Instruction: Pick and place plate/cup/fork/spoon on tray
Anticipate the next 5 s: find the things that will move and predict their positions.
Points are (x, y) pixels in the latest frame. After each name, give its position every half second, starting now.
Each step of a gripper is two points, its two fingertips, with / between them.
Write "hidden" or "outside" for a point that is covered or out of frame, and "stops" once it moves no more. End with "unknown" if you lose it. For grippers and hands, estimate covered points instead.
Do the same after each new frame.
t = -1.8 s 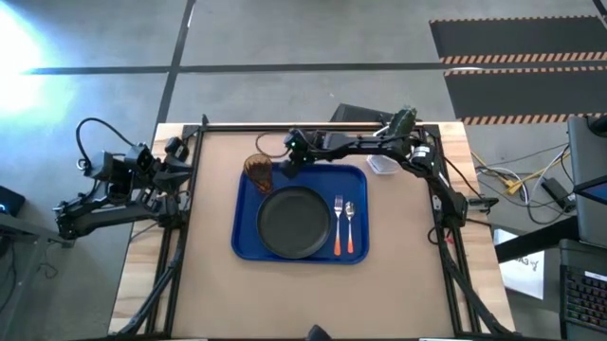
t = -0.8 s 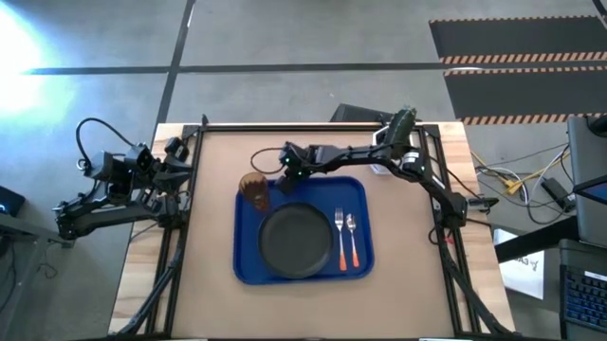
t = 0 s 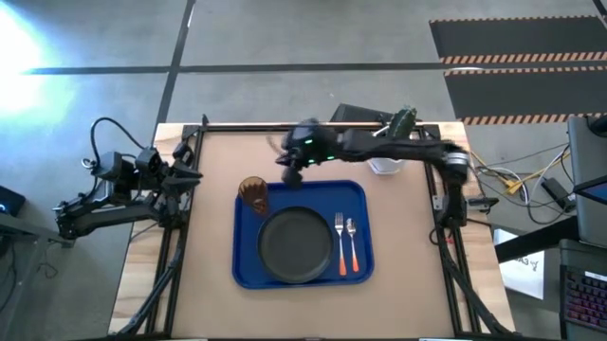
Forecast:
left gripper: (203, 175)/(201, 182) (208, 183)/(206, 189) (206, 187)/(204, 194) (203, 191)/(201, 197) (207, 193)/(205, 199) (232, 197)/(230, 203) (234, 191)/(233, 197) (235, 176)/(236, 181) stops
right gripper: (276, 163)/(275, 160) (340, 208)/(340, 203) (380, 234)/(379, 230) (406, 224)/(405, 221) (427, 214)/(426, 211) (422, 217)/(421, 214) (416, 207)/(416, 205) (398, 196)/(398, 193) (389, 213)/(389, 211) (388, 219)/(388, 217) (387, 218)/(387, 216)

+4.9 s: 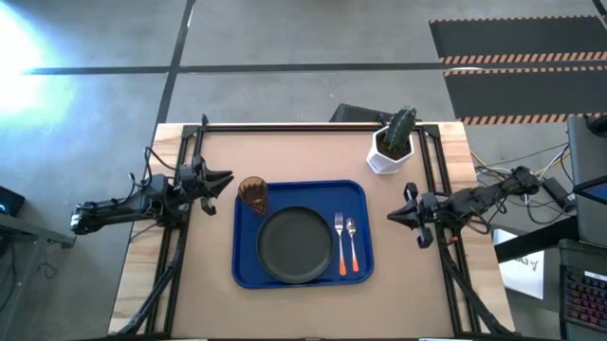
left gripper: (233, 171)/(234, 176) (235, 173)/(236, 178) (239, 196)/(238, 200) stops
right gripper: (387, 218)/(387, 216) (386, 219)/(386, 216) (386, 220)/(386, 217) (385, 215)/(385, 213) (385, 204)/(385, 202) (382, 198)/(382, 196) stops

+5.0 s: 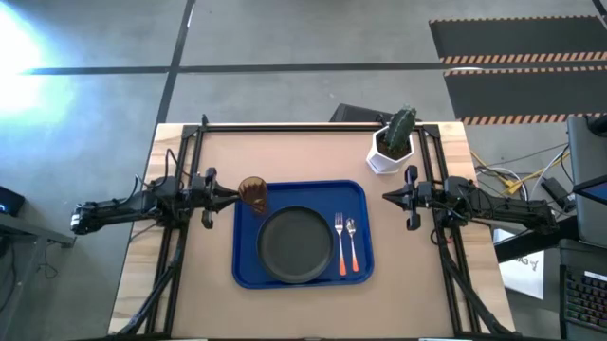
left gripper: (241, 194)/(241, 197) (241, 194)/(241, 197) (241, 194)/(241, 197) (239, 192)/(239, 195) (225, 179)/(225, 183) (194, 158)/(195, 162) stops
right gripper: (382, 197)/(382, 195) (382, 197)/(382, 195) (382, 197)/(382, 195) (385, 191)/(385, 189) (394, 174)/(394, 172) (397, 168)/(398, 165) (378, 168)/(379, 165) (364, 173)/(365, 169) (358, 182)/(359, 178) (353, 192)/(353, 188) (359, 199)/(358, 196)

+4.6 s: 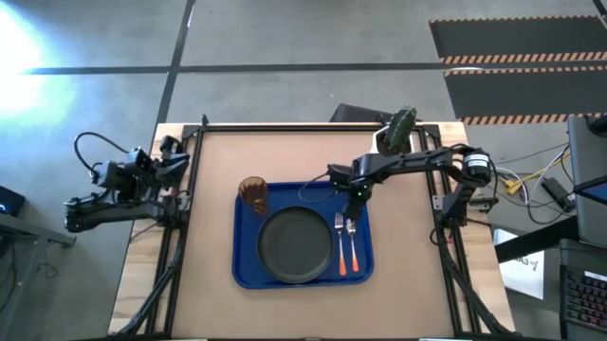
left gripper: (189, 154)/(190, 160) (191, 155)/(192, 161) (191, 155)/(192, 161) (191, 155)/(192, 161) (192, 156)/(193, 162) (198, 158)/(199, 165) (203, 161)/(204, 167) (206, 164)/(207, 170) (216, 188)/(215, 193) (224, 204)/(221, 210) (227, 207)/(224, 213)
right gripper: (352, 194)/(352, 189) (361, 201)/(359, 197) (367, 202)/(365, 198) (368, 201)/(366, 197) (365, 199)/(363, 196) (350, 192)/(349, 189) (336, 185)/(336, 182) (349, 184)/(349, 181) (368, 199)/(368, 196) (386, 211)/(386, 208) (411, 216)/(410, 213)

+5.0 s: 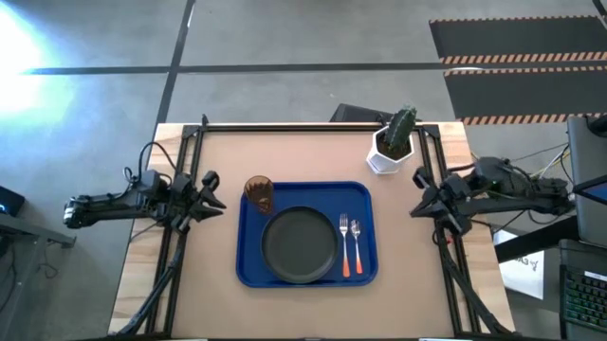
left gripper: (227, 207)/(224, 213) (232, 208)/(229, 214) (237, 209)/(235, 214) (239, 210)/(237, 216) (232, 214)/(229, 220) (230, 219)/(227, 226) (231, 222)/(229, 228) (233, 222)/(231, 228) stops
right gripper: (411, 216)/(410, 213) (401, 212)/(401, 210) (392, 209)/(391, 206) (384, 206)/(384, 204) (384, 206)/(384, 204) (384, 202)/(384, 200) (384, 199)/(384, 197) stops

